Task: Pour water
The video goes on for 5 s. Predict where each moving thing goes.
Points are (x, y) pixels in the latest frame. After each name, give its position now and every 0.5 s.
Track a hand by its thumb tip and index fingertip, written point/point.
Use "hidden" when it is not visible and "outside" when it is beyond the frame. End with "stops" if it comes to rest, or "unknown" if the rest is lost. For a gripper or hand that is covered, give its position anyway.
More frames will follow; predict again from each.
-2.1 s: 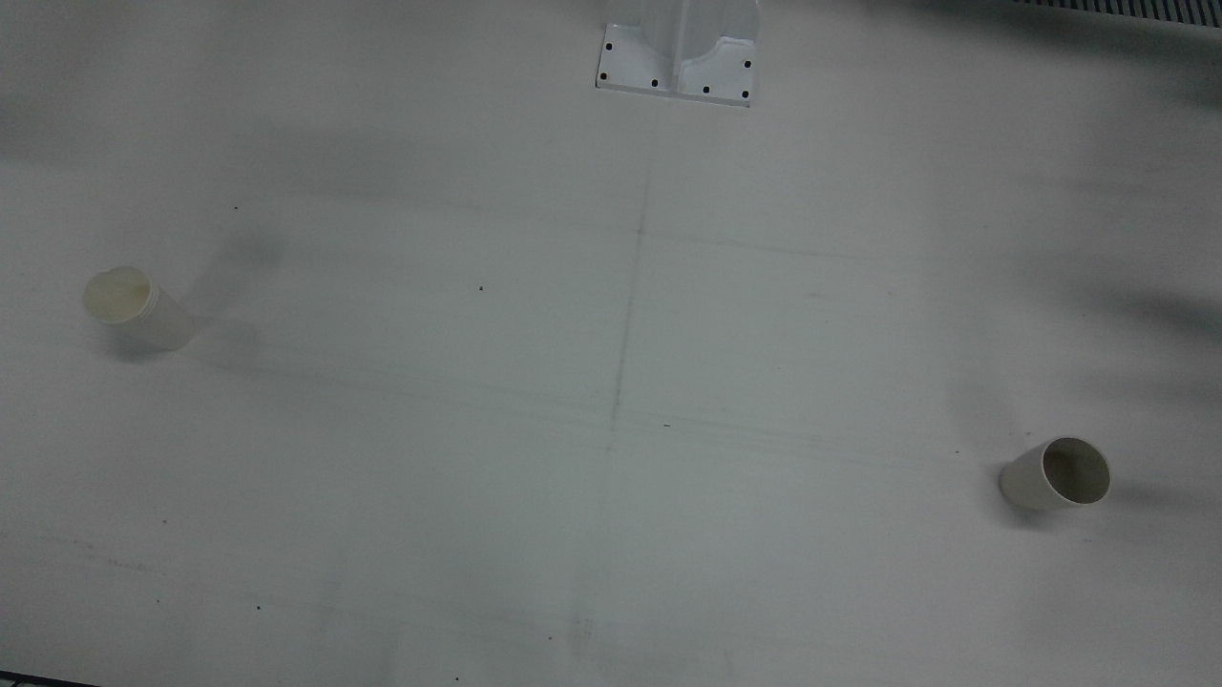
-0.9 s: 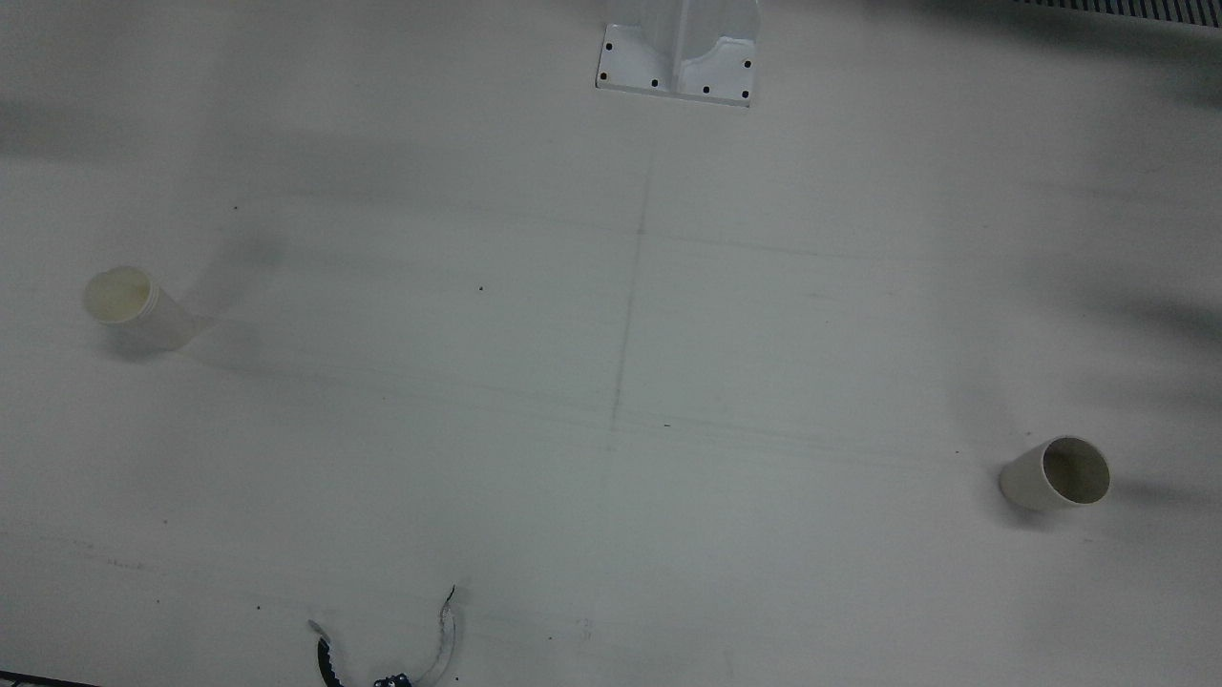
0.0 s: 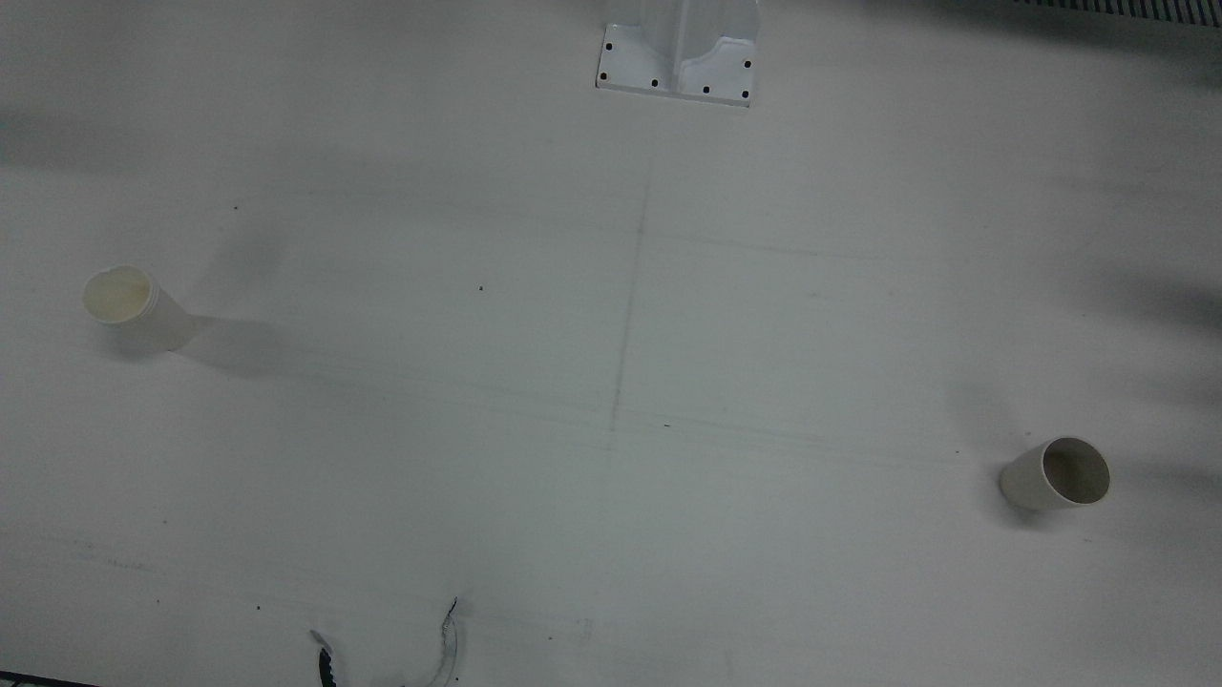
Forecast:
right robot hand: outside outside outside (1186, 348)/(1215, 535) (1128, 375)/(1199, 562) (1096, 389)/(1162, 568) (1064, 403)/(1125, 575) (1044, 409)/(1102, 579) (1036, 407)/(1091, 580) stops

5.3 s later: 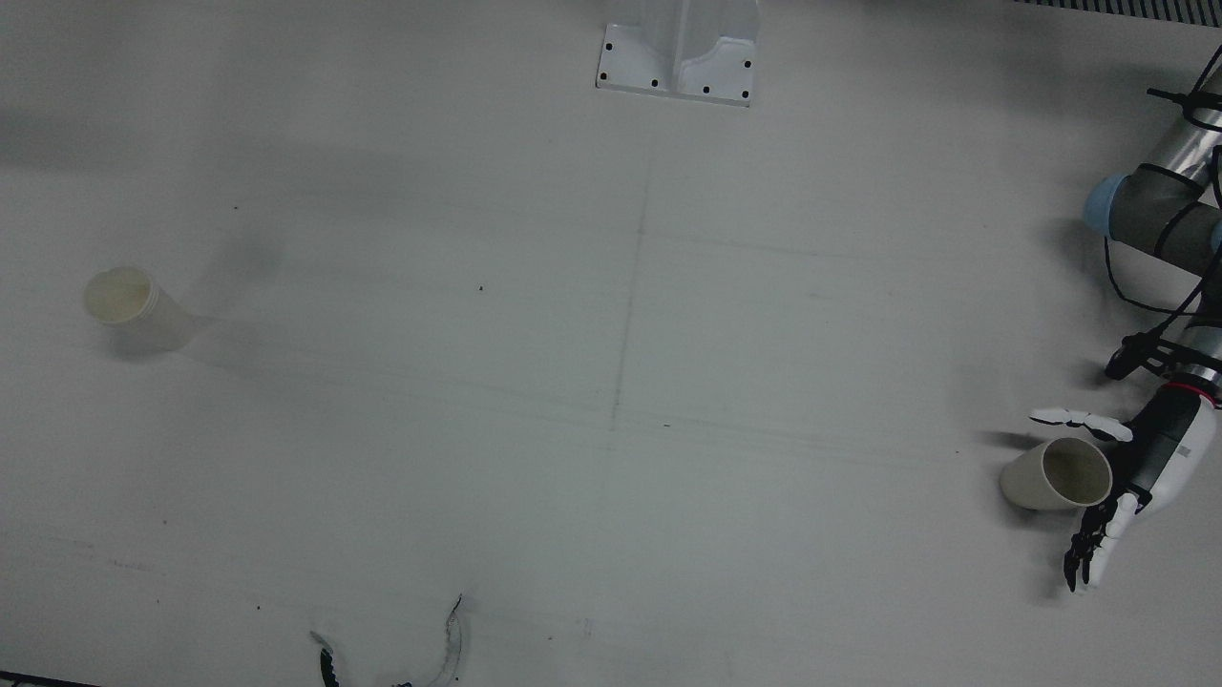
white paper cup with dark interior: (1056, 475) (1056, 475) (1056, 475) (1057, 474) (1060, 472) (1063, 470) (1068, 467) (1073, 465) (1078, 457) (1089, 450) (1108, 449)
right robot hand: (1031, 414)/(1086, 584) (1034, 413)/(1065, 557) (1037, 413)/(1044, 530) (1038, 416)/(1033, 513) (1035, 425)/(1032, 508) (1033, 434)/(1031, 502) (1037, 434)/(1031, 497) (1041, 432)/(1031, 492) (1045, 425)/(1034, 484) (1056, 419)/(1044, 477) (1074, 417)/(1060, 478)

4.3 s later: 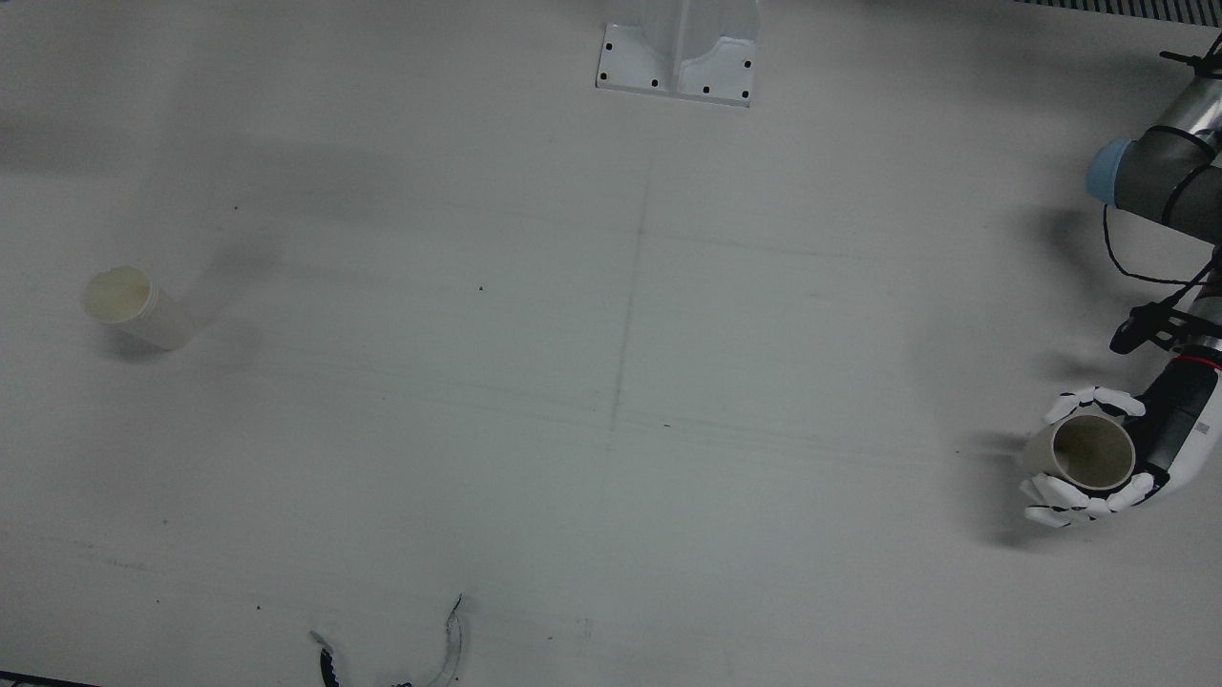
white paper cup with dark interior: (1081, 450) (1099, 450) (1118, 449) (1128, 447) (1126, 444) (1124, 441) (1122, 443) stops
left robot hand: outside outside outside outside outside outside outside outside (46, 247)/(0, 369) (76, 252)/(15, 376) (124, 258)/(49, 381)
right robot hand: (1048, 420)/(1037, 477) (1066, 418)/(1053, 478) (1084, 415)/(1070, 479) (1093, 413)/(1078, 478) (1090, 409)/(1075, 475) (1088, 407)/(1073, 474) stops

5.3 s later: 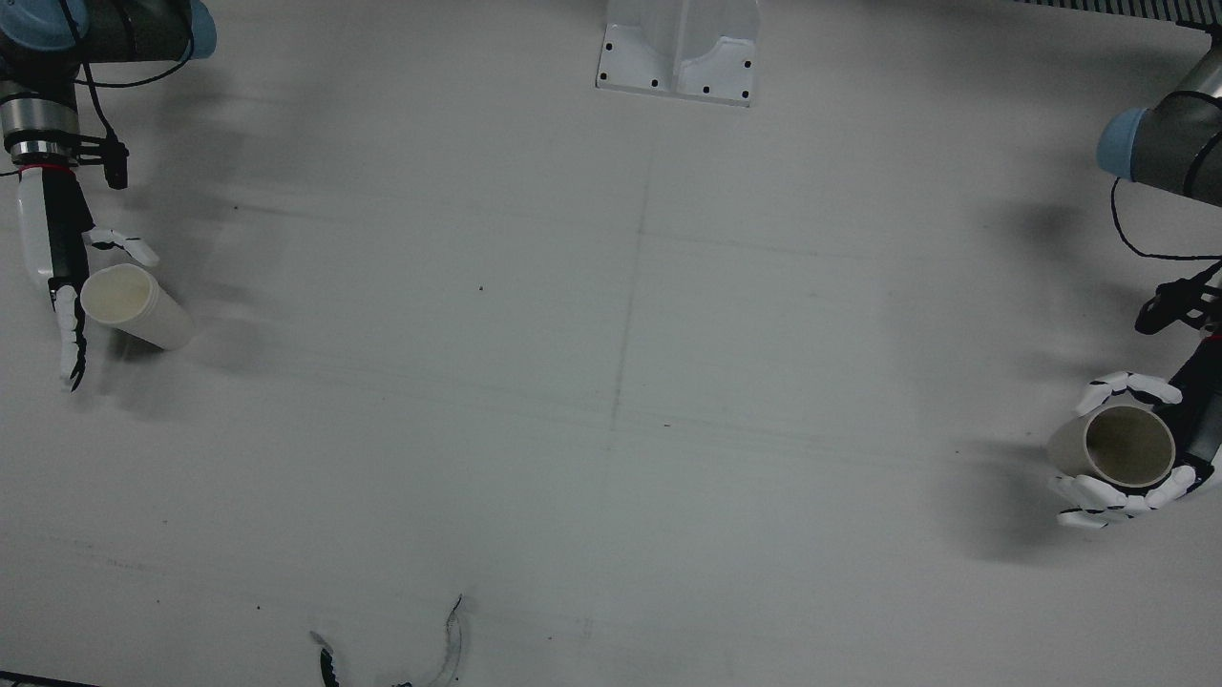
white paper cup with pale interior: (136, 309) (137, 308) (140, 306) (147, 302) (145, 292) (108, 271) (54, 235) (11, 200) (147, 197) (283, 194) (415, 190)
white paper cup with dark interior: (1113, 447) (1112, 449) (1113, 450) (1117, 450) (1116, 451) (1102, 452) (1070, 450) (1033, 445) (904, 375) (775, 305) (651, 238)
left robot hand: (155, 261)/(71, 384) (166, 264)/(91, 381) (180, 265)/(112, 378) (193, 264)/(138, 367) (187, 262)/(156, 337) (150, 242)/(112, 312) (94, 211)/(55, 277) (48, 181)/(8, 245) (159, 173)/(143, 254) (270, 166)/(278, 263) (379, 157)/(410, 270)
right robot hand: (1079, 412)/(1064, 479) (1078, 413)/(1062, 481) (1078, 414)/(1063, 483) (1081, 414)/(1065, 485) (1083, 415)/(1065, 485) (1070, 415)/(1052, 484) (1037, 411)/(1021, 482) (1000, 404)/(984, 477) (880, 331)/(851, 405) (761, 257)/(718, 332) (647, 187)/(591, 263)

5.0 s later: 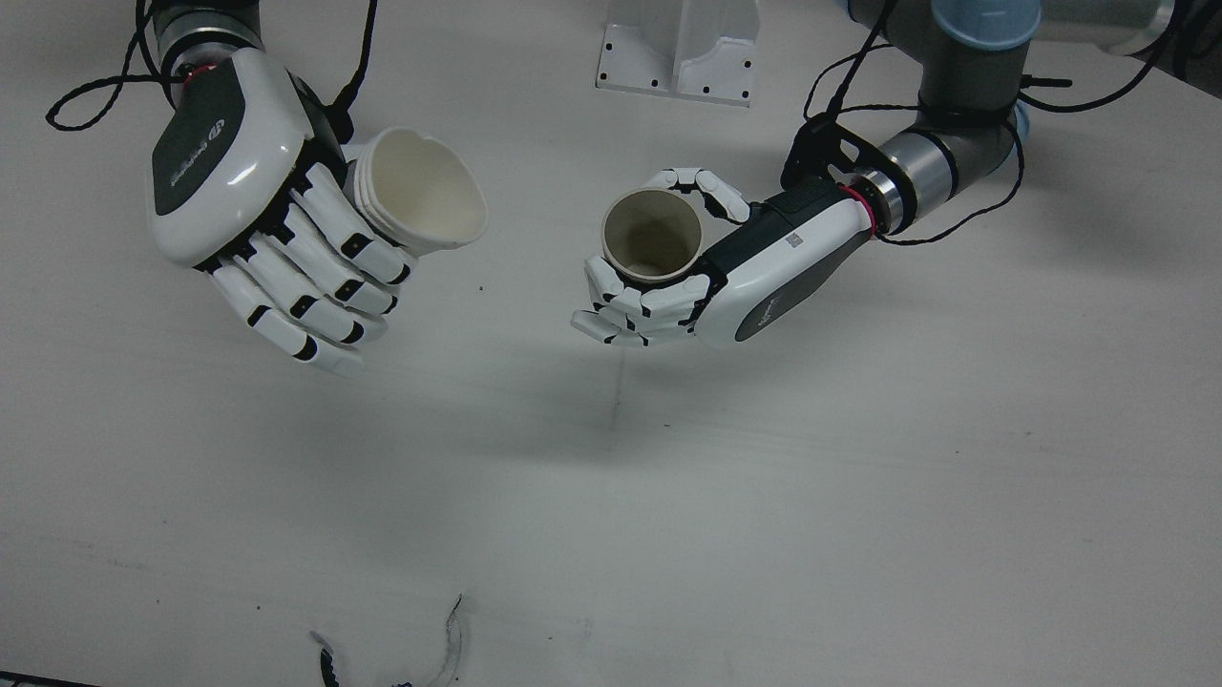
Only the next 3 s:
white paper cup with pale interior: (412, 191) (469, 165) (526, 140) (415, 153) (283, 176) hidden hidden
white paper cup with dark interior: (651, 239) (640, 234) (628, 229) (706, 288) (842, 369) (1017, 431) (1192, 493)
left robot hand: (376, 158)/(407, 271) (438, 131)/(471, 246) (500, 104)/(535, 221) (387, 110)/(409, 247) (252, 126)/(258, 281) outside outside
right robot hand: (647, 187)/(592, 263) (637, 180)/(580, 257) (626, 174)/(567, 250) (691, 236)/(645, 318) (815, 321)/(786, 408) (995, 387)/(976, 472) (1175, 453)/(1167, 535)

